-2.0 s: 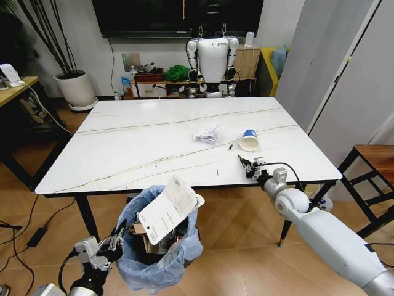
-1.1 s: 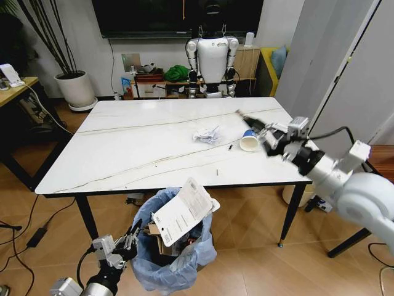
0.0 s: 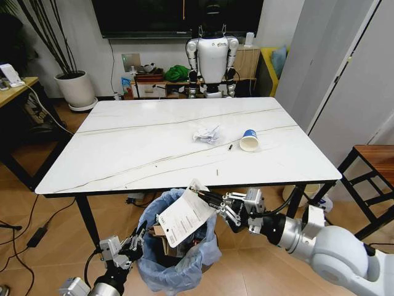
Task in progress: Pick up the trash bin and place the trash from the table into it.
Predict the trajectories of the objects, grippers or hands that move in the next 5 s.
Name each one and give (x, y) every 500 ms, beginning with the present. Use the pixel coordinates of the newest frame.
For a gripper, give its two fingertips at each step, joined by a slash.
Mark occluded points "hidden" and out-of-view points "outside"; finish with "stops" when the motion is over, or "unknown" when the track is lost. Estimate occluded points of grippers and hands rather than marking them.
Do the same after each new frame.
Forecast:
trash bin with blue liner: (179, 240) (177, 240) (177, 240) (177, 240) (177, 240) (177, 240) (176, 241) (176, 241) (173, 241) (170, 240) (169, 240)
small dark battery: (195, 190) (195, 194) (186, 214) (181, 223) (180, 222) hidden hidden hidden hidden hidden hidden
robot's left gripper: (145, 224)/(146, 224) (145, 223)/(145, 223) (144, 224)/(144, 224) (144, 224)/(144, 224) (144, 224)/(144, 224) (144, 224)/(144, 224) (143, 224)/(143, 224) (141, 225)/(141, 225) (140, 225)/(140, 225) (136, 224)/(136, 224) (134, 224)/(135, 224)
robot's right gripper: (203, 195)/(203, 195) (203, 198)/(203, 198) (196, 215)/(196, 216) (190, 229)/(190, 229) (189, 226)/(189, 226) (190, 220)/(186, 232) (195, 204)/(183, 234) (222, 101)/(203, 114) (232, 118)/(215, 123) (222, 135)/(206, 141) (229, 142)/(214, 147)

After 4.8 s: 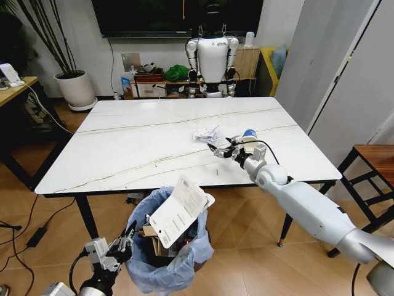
robot's right gripper: (225, 139)/(210, 144) (235, 144)/(220, 149) (236, 146)/(221, 151) (233, 149)/(227, 151) (230, 157)/(230, 157) (229, 144)/(223, 146) (233, 138)/(218, 142) (239, 142)/(224, 145) (235, 144)/(219, 147) (233, 145)/(222, 148) (227, 148)/(225, 148)

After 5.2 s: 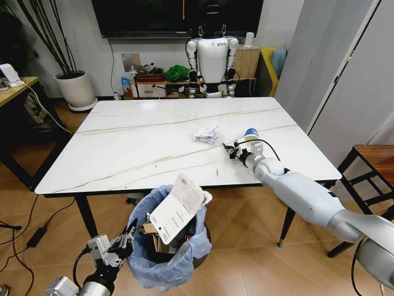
small dark battery: (224, 145) (231, 140) (221, 117) (211, 94) (190, 149) (188, 173) (177, 197) (175, 208) hidden hidden hidden
robot's left gripper: (136, 222)/(136, 222) (138, 221)/(138, 221) (142, 224)/(142, 224) (144, 224)/(144, 224) (143, 223)/(144, 223) (143, 223)/(144, 223) (143, 222)/(143, 222) (142, 220)/(142, 220) stops
robot's right gripper: (227, 148)/(227, 148) (234, 142)/(234, 142) (243, 119)/(243, 119) (218, 96)/(218, 96) (197, 157)/(197, 157) (195, 182)/(195, 182) (183, 206)/(183, 207) (184, 213)/(183, 213) (182, 221)/(182, 221) (184, 212)/(177, 229) (186, 198)/(172, 233)

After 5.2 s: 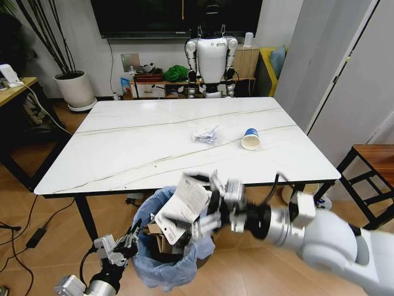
trash bin with blue liner: (173, 238) (172, 238) (169, 239) (166, 238) (165, 237) (165, 237) (165, 237) (165, 236) (167, 237) (170, 240) (172, 240)
crumpled white paper: (207, 135) (207, 135) (207, 135) (207, 135) (207, 135) (207, 135) (206, 135) (204, 136) (204, 122) (195, 88) (174, 106)
robot's left gripper: (140, 222)/(140, 222) (137, 222)/(138, 222) (135, 222)/(136, 222) (131, 221)/(131, 221) (131, 221)/(131, 221) (131, 221)/(131, 221) (131, 221)/(131, 221) (131, 221)/(131, 221) (132, 221)/(133, 221) (137, 225)/(137, 225) (139, 223)/(139, 223)
robot's right gripper: (184, 172)/(167, 209) (207, 102)/(188, 110) (215, 112)/(199, 115) (204, 124)/(189, 127) (220, 123)/(204, 125) (223, 129)/(207, 130) (216, 135)/(204, 135) (212, 135)/(207, 135) (208, 130)/(208, 130) (213, 83)/(213, 83) (172, 83)/(172, 83)

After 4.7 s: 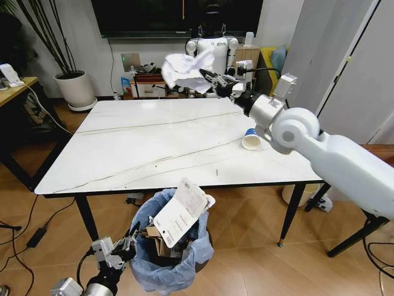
trash bin with blue liner: (171, 240) (172, 240) (172, 239) (170, 237) (168, 233) (166, 230) (166, 230) (166, 230) (166, 232) (165, 234) (165, 236)
crumpled white paper: (188, 72) (165, 130) (148, 178) (157, 189) (157, 200) (158, 209) (161, 213) (162, 221) (161, 229) (160, 231) (160, 232)
robot's left gripper: (138, 225)/(138, 225) (140, 222)/(140, 222) (139, 223)/(139, 223) (136, 222)/(137, 222) (134, 219)/(134, 219) (133, 217)/(133, 217) (133, 217)/(133, 216) (133, 218)/(133, 218) (133, 220)/(133, 220) (133, 225)/(133, 225) (131, 227)/(131, 227)
robot's right gripper: (203, 71)/(203, 71) (161, 117)/(161, 117) (166, 176)/(166, 176) (175, 183)/(175, 184) (173, 190)/(173, 191) (171, 203)/(171, 204) (176, 208)/(176, 208) (175, 205)/(170, 211) (175, 199)/(160, 224) (178, 154)/(154, 184) (227, 122)/(205, 129)

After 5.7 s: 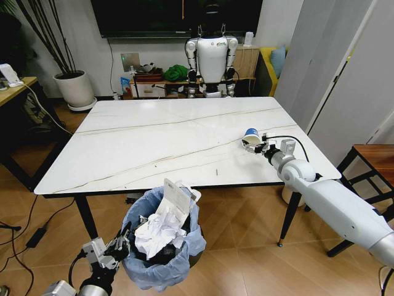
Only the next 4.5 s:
crumpled white paper: (159, 234) (158, 233) (158, 232) (158, 231) (161, 231) (164, 231) stops
blue and white paper cup: (251, 139) (251, 139) (251, 139) (250, 139) (240, 121) (200, 111) (168, 143) (158, 178) (157, 188) (157, 194)
robot's left gripper: (129, 225)/(130, 225) (129, 224)/(129, 224) (129, 223)/(129, 223) (130, 223)/(130, 223) (134, 222)/(134, 222) (136, 221)/(136, 221) (138, 221)/(138, 221) (138, 221)/(138, 221) (137, 220)/(138, 220) (135, 219)/(135, 219)
robot's right gripper: (260, 139)/(243, 141) (270, 142)/(252, 144) (265, 138)/(255, 138) (258, 141)/(258, 141) (251, 129)/(251, 129) (219, 95)/(219, 95) (182, 138)/(182, 138) (170, 184)/(170, 184) (169, 185)/(169, 185) (170, 188)/(170, 188)

